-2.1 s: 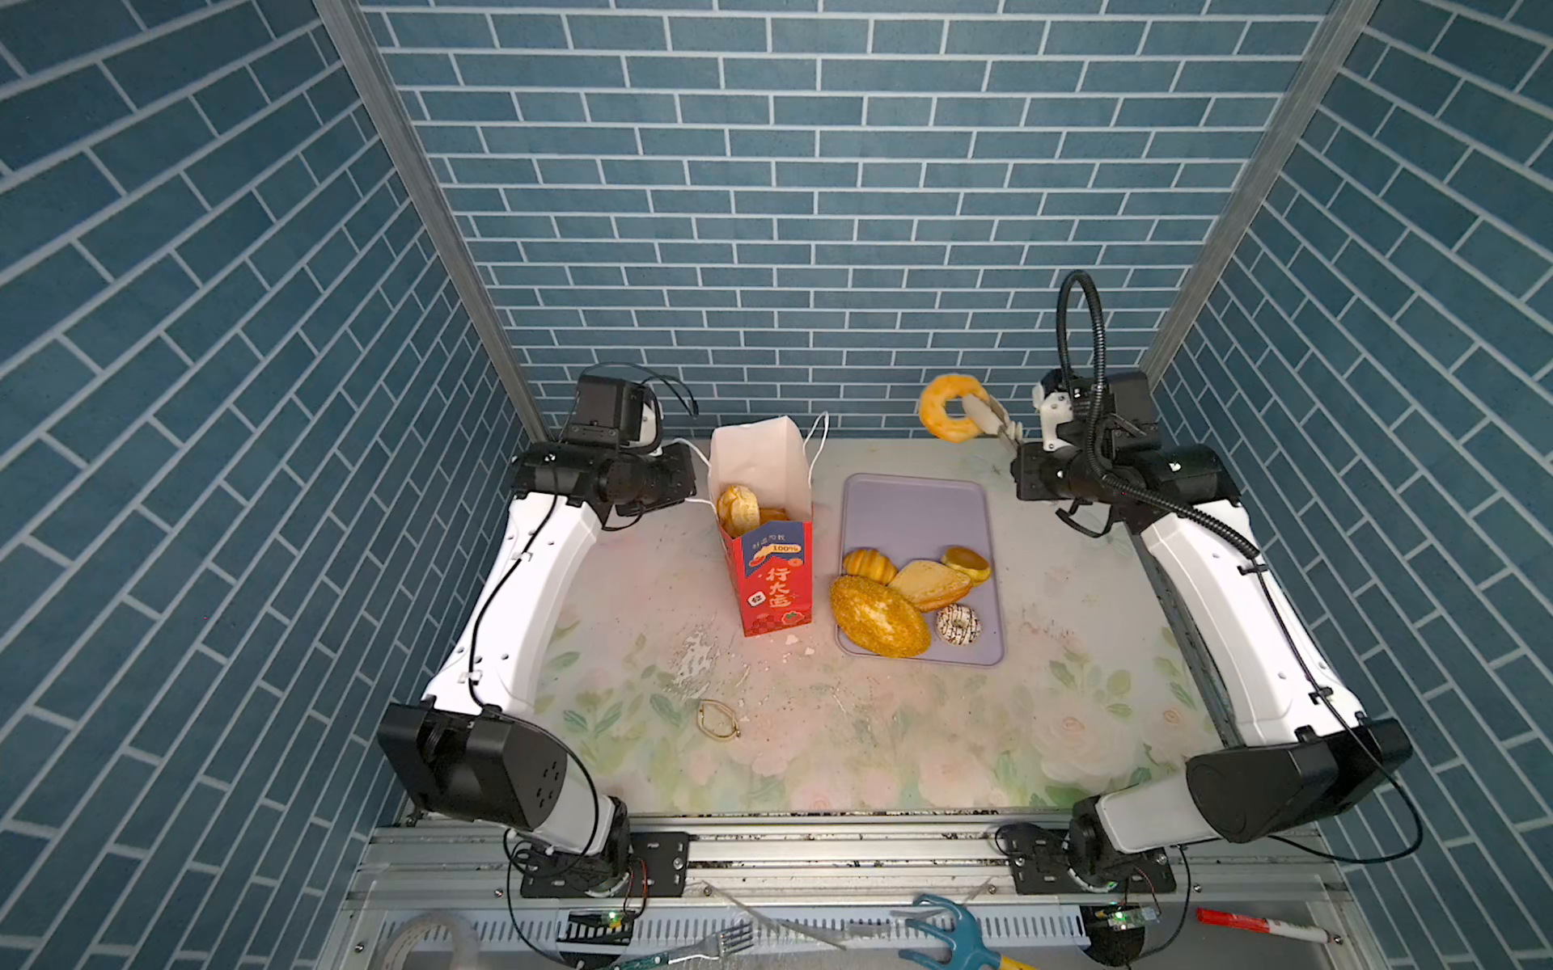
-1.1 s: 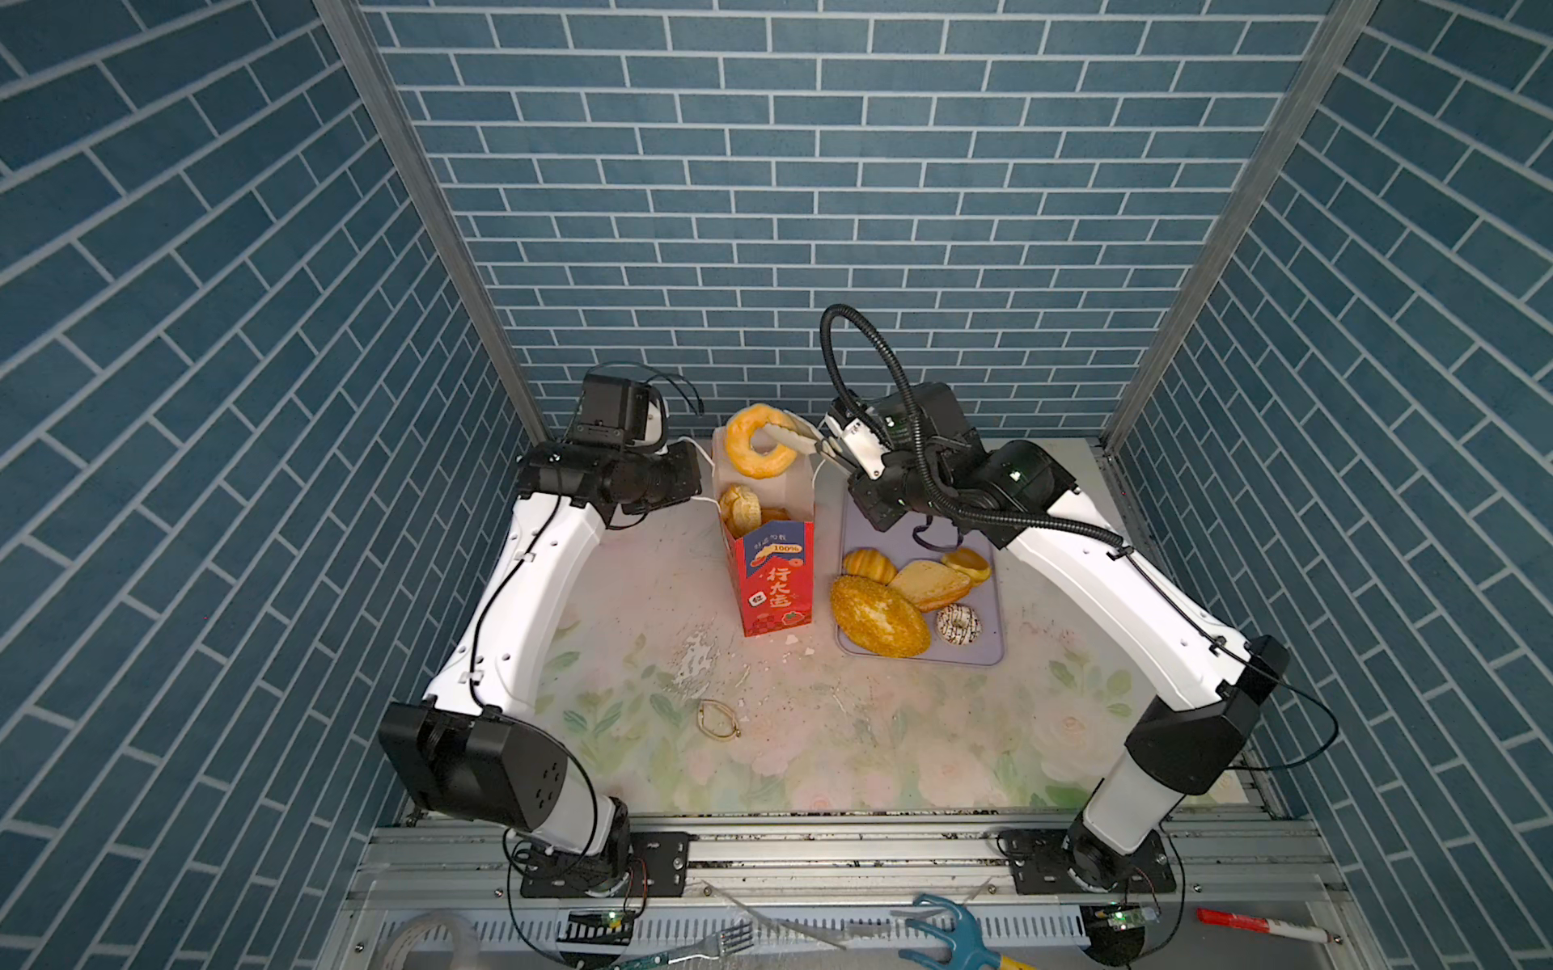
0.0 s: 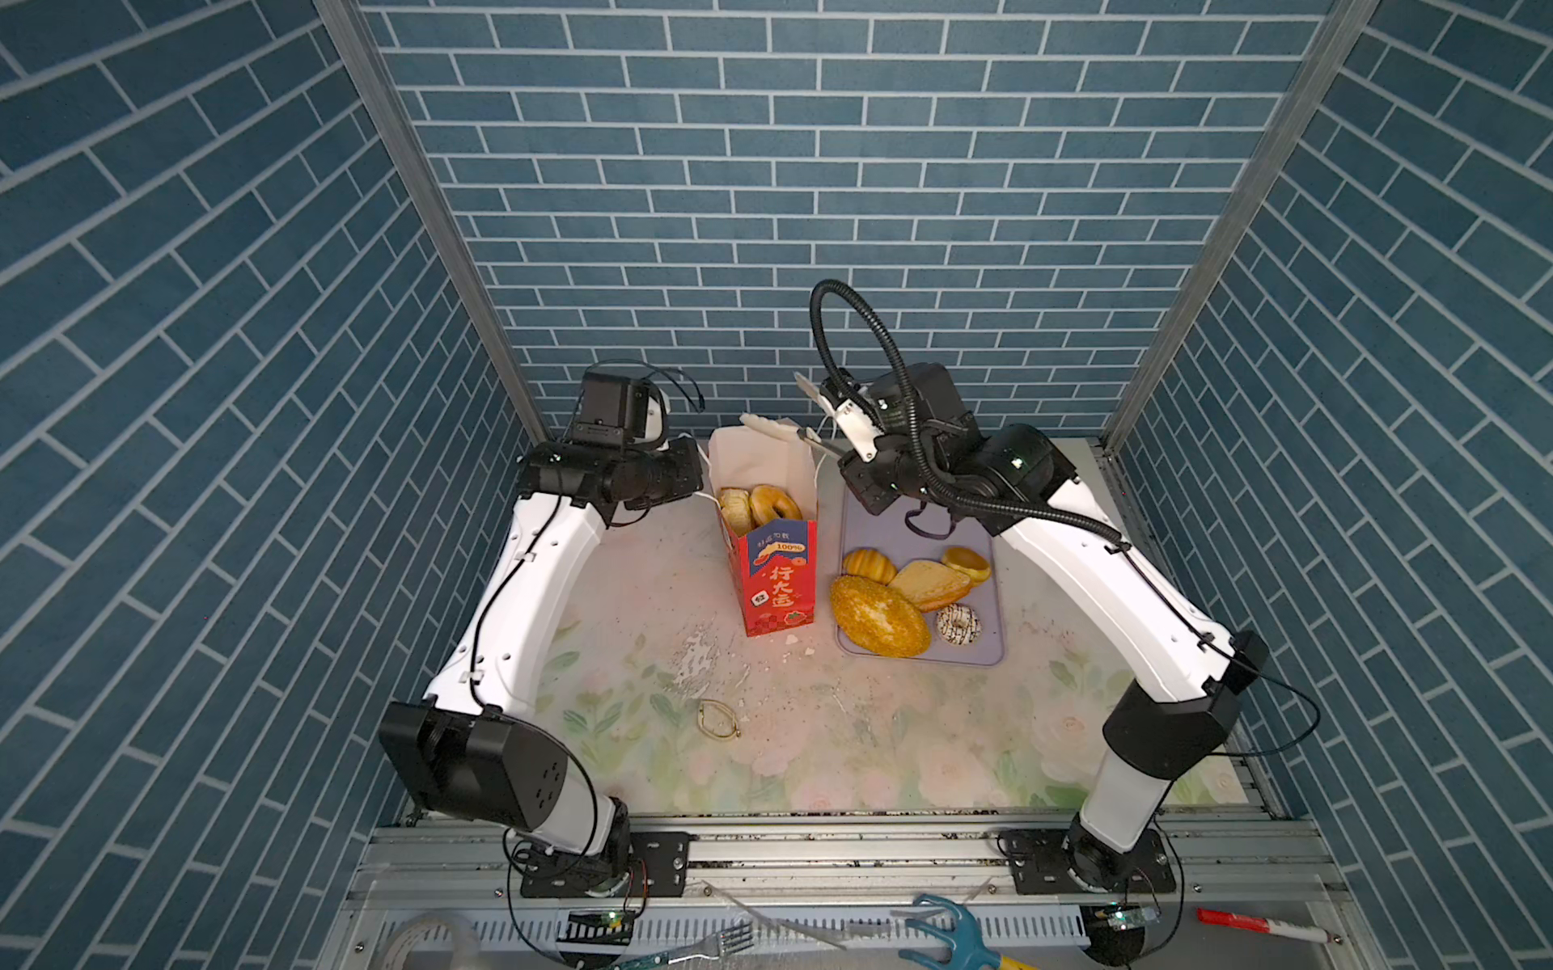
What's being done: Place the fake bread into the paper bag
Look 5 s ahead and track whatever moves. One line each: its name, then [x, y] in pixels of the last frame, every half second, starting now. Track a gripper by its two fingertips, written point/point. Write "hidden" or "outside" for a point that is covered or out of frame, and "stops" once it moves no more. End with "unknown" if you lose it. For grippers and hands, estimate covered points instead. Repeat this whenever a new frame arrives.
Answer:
small striped bun: [869, 567] [869, 567] [869, 567] [869, 567] [869, 567] [873, 560] [894, 530] [909, 474] [915, 417] [872, 365] [793, 382]
robot's right gripper: [842, 466]/[864, 446] [971, 460]/[1002, 449] [965, 558]/[992, 549] [940, 585]/[965, 577] [920, 585]/[941, 576] [917, 582]/[933, 574] [933, 560]/[947, 554] [939, 538]/[954, 534] [972, 466]/[988, 462] [945, 434]/[963, 426] [878, 453]/[893, 441]

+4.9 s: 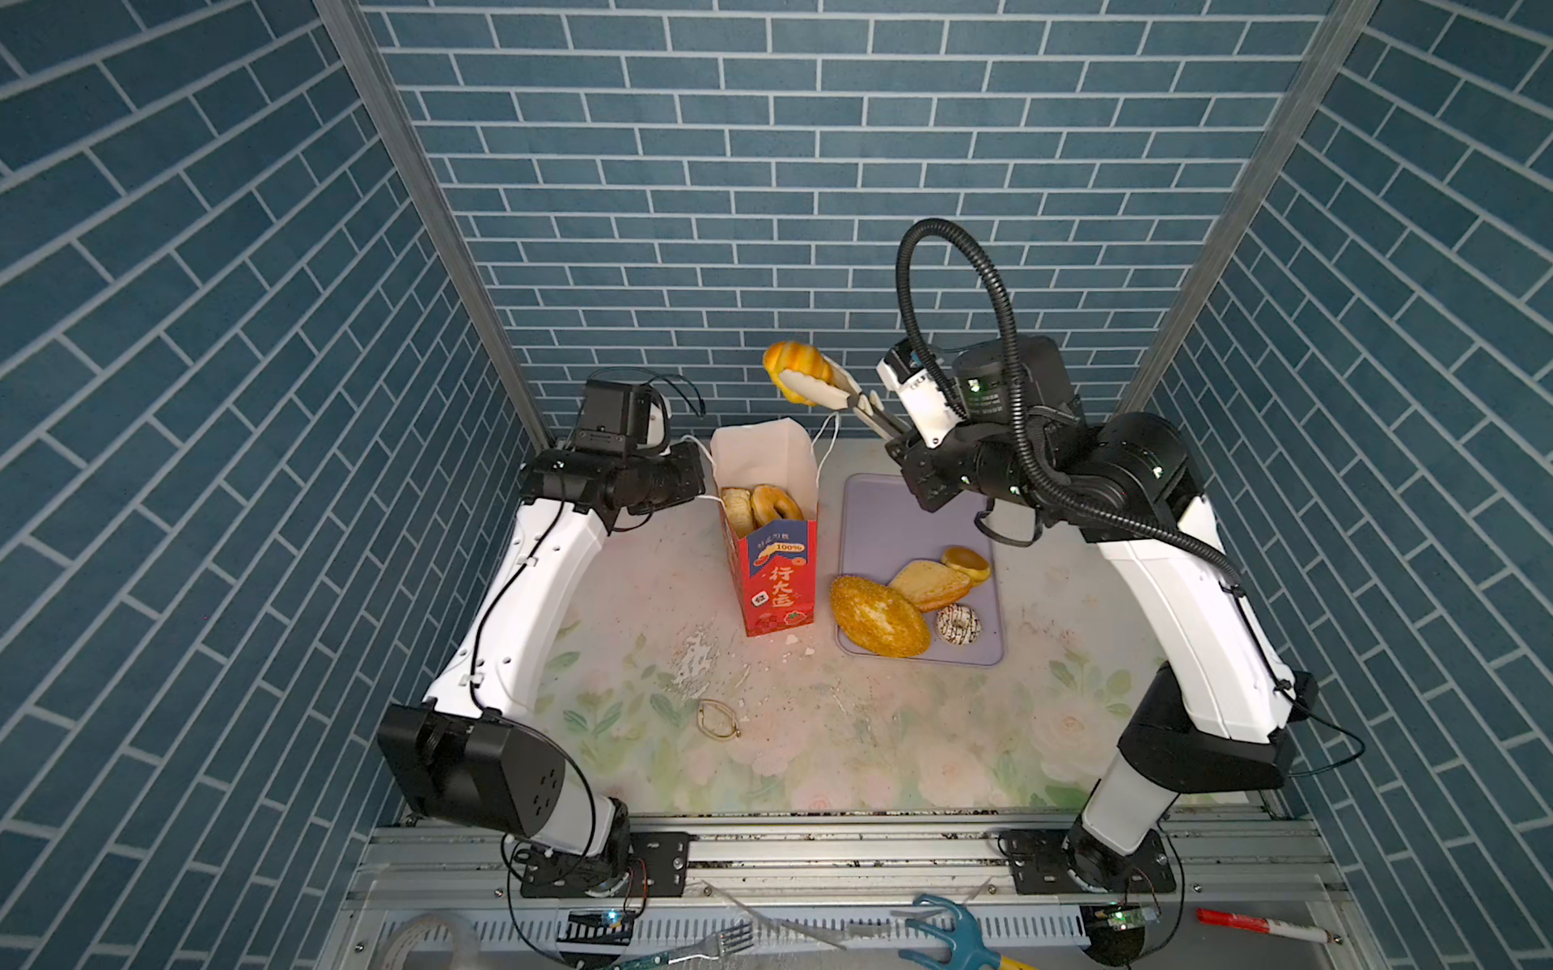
small striped bun: [798, 373] [757, 439] [760, 470] [774, 497] stops
large oval loaf: [878, 616] [878, 616] [878, 616] [878, 616] [878, 616] [878, 616] [878, 616] [878, 616] [878, 616] [887, 602] [907, 537]
robot's right gripper: [890, 448]/[906, 436] [834, 487]/[846, 474] [825, 505]/[843, 485] [829, 476]/[851, 455] [972, 478]/[1000, 462] [997, 576]/[1022, 562] [957, 610]/[977, 593] [942, 623]/[963, 603] [938, 624]/[953, 607] [945, 617]/[959, 602] [966, 593]/[983, 580]

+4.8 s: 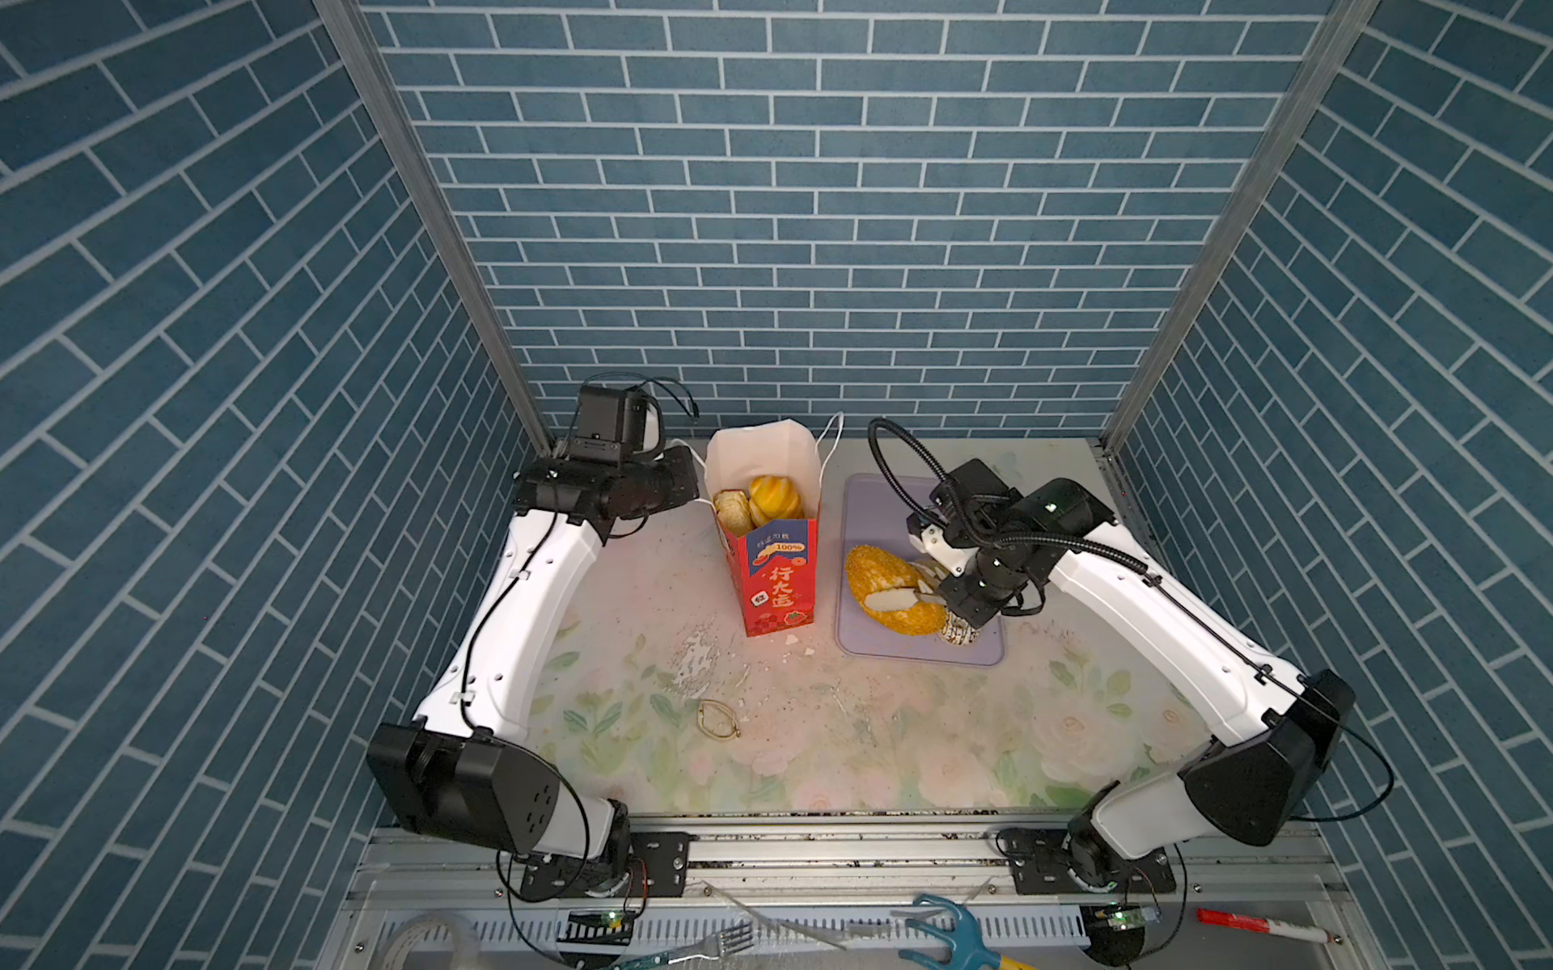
large oval loaf: [895, 589] [925, 459] [874, 356] [785, 356] [737, 409] [747, 453] [757, 473] hidden hidden hidden hidden
robot's right gripper: [957, 610]/[972, 595] [987, 536]/[1007, 526] [937, 429]/[959, 417] [860, 420]/[880, 404] [817, 474]/[833, 457] [823, 516]/[840, 501] [834, 532]/[858, 511] [847, 475]/[873, 455] [980, 498]/[1011, 486] [1006, 603]/[1036, 598] [973, 611]/[1000, 608]

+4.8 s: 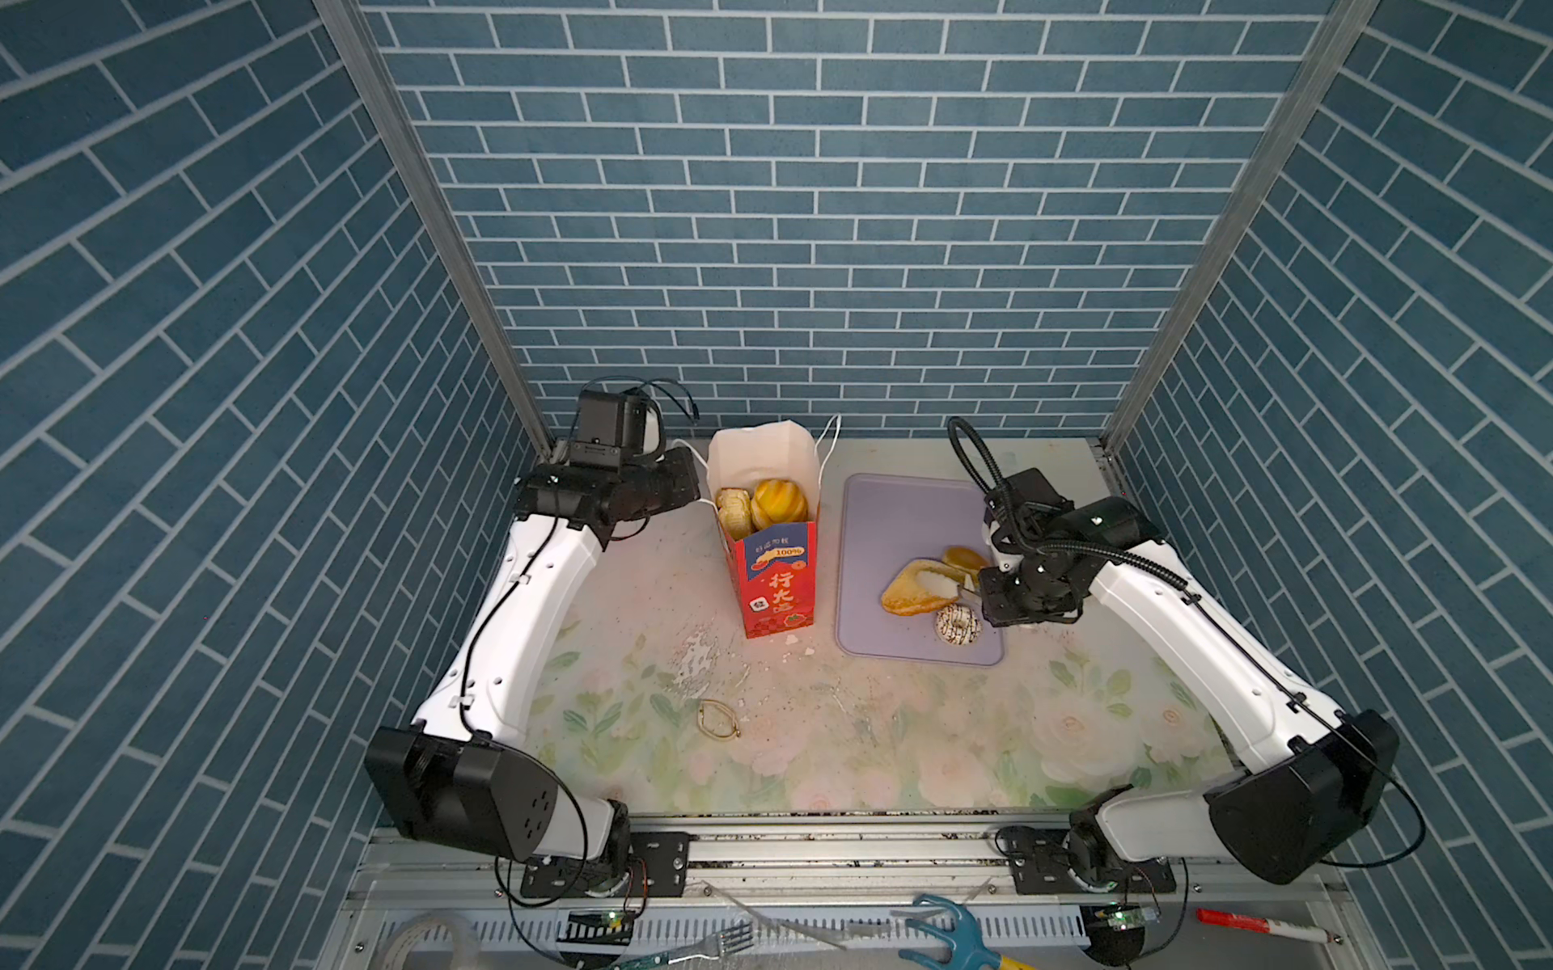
triangular bread: [922, 584] [914, 583] [905, 582] [905, 582] [902, 582] [888, 582] [886, 582] [883, 580] [873, 567] stops
robot's right gripper: [988, 614]/[1015, 610] [958, 599]/[982, 597] [957, 587]/[983, 584] [972, 599]/[999, 599] [959, 614]/[984, 615] [936, 610]/[961, 612] [939, 612]/[964, 614] [919, 612]/[945, 614] [906, 607]/[931, 610] [909, 601]/[927, 604] [938, 592]/[952, 590]

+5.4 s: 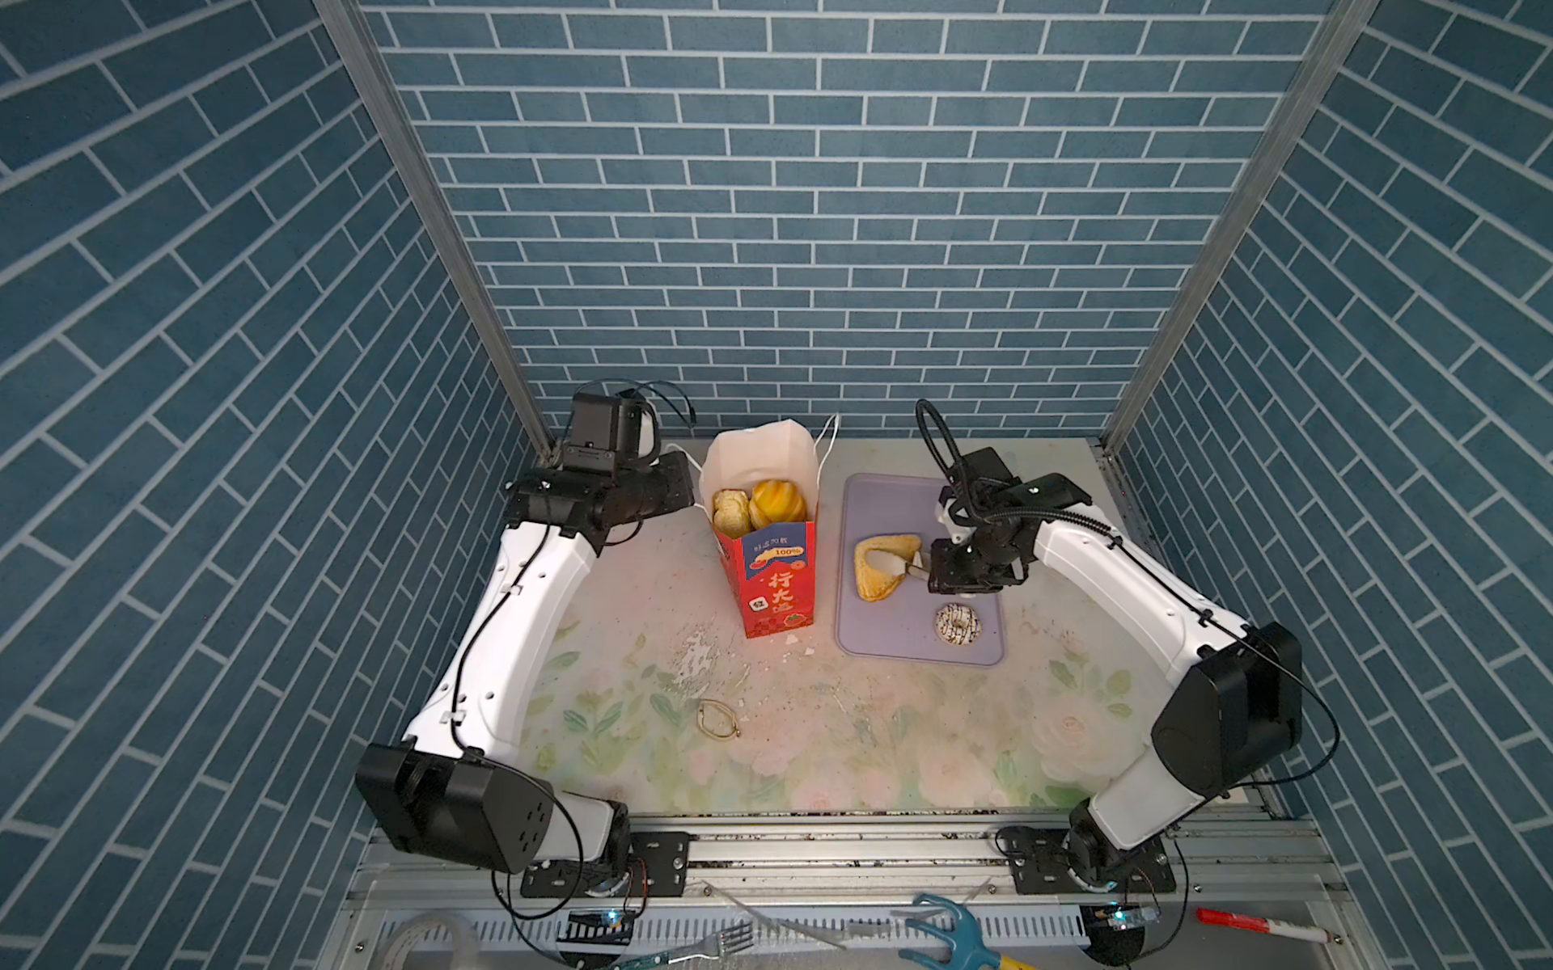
triangular bread: [883, 565] [878, 565] [875, 562] [881, 565] [885, 565] [892, 545] [913, 457] [866, 344] [766, 440] [762, 485] hidden
robot's right gripper: [931, 588]/[955, 588] [914, 587]/[937, 590] [915, 589]/[931, 590] [939, 586]/[953, 586] [947, 588]/[961, 588] [961, 575]/[975, 574] [990, 510]/[1006, 508] [964, 412]/[980, 408] [861, 474]/[874, 466] [849, 501]/[869, 488] [875, 454]/[899, 439]

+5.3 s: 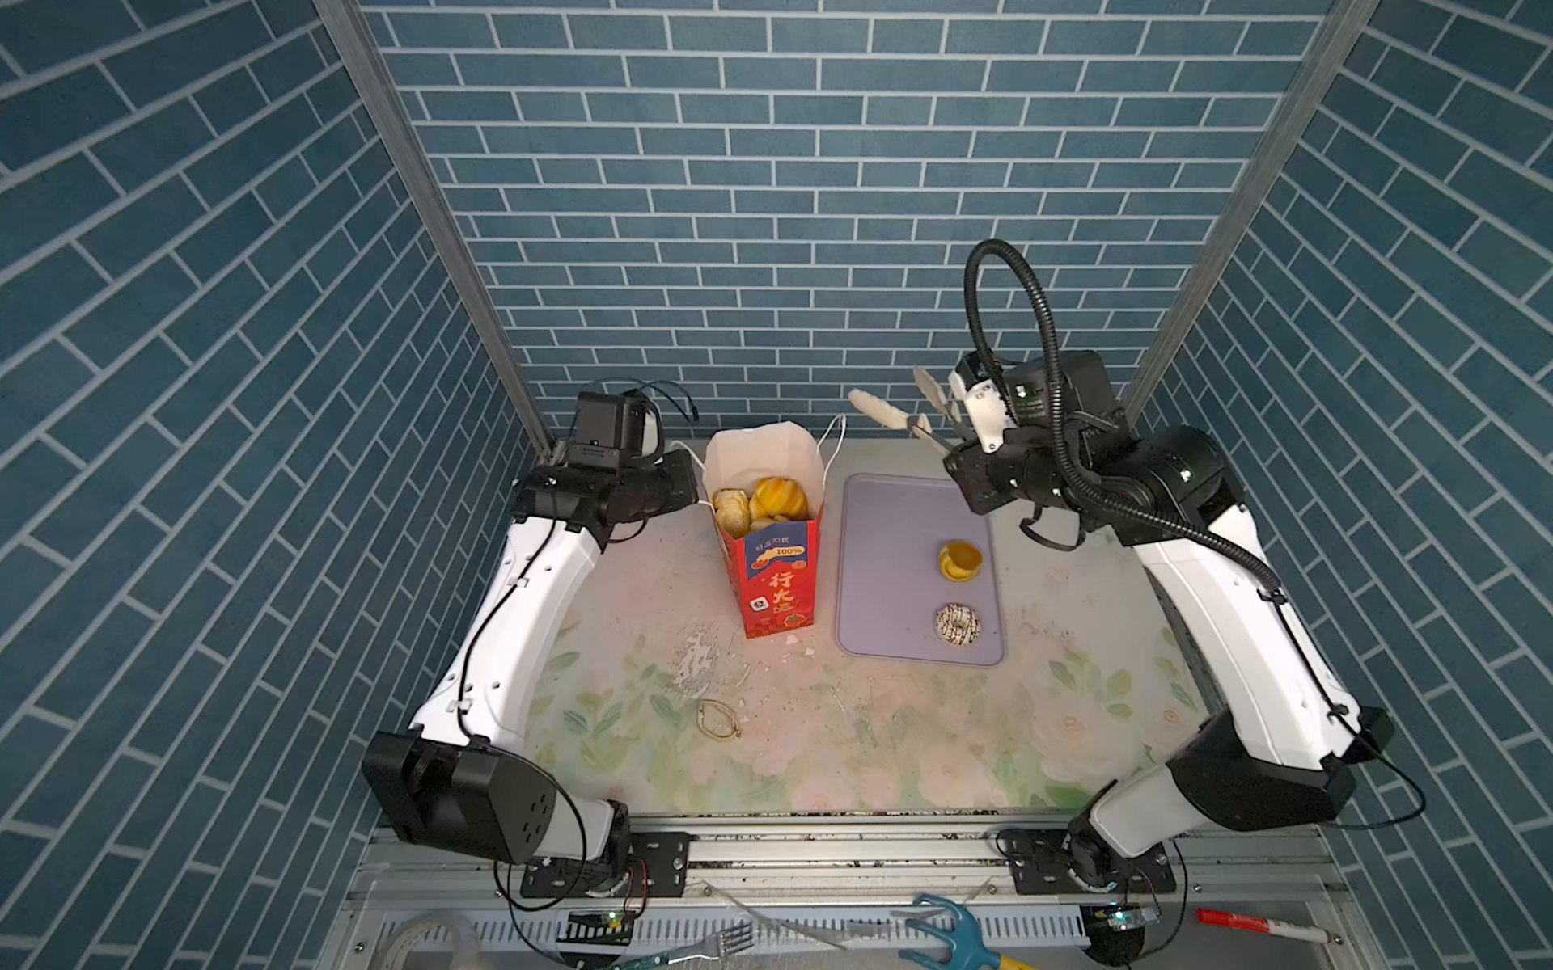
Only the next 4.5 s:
small round tart: [961, 560] [961, 560] [958, 560] [955, 557] [964, 507] [929, 380] [835, 404] [761, 473] [756, 505] [755, 507]
robot's right gripper: [948, 462]/[976, 449] [1008, 573]/[1040, 565] [989, 589]/[1020, 583] [980, 588]/[999, 585] [996, 566]/[1014, 564] [998, 457]/[1018, 452] [864, 459]/[878, 448] [840, 517]/[853, 503] [842, 499]/[865, 476] [929, 450]/[960, 433]

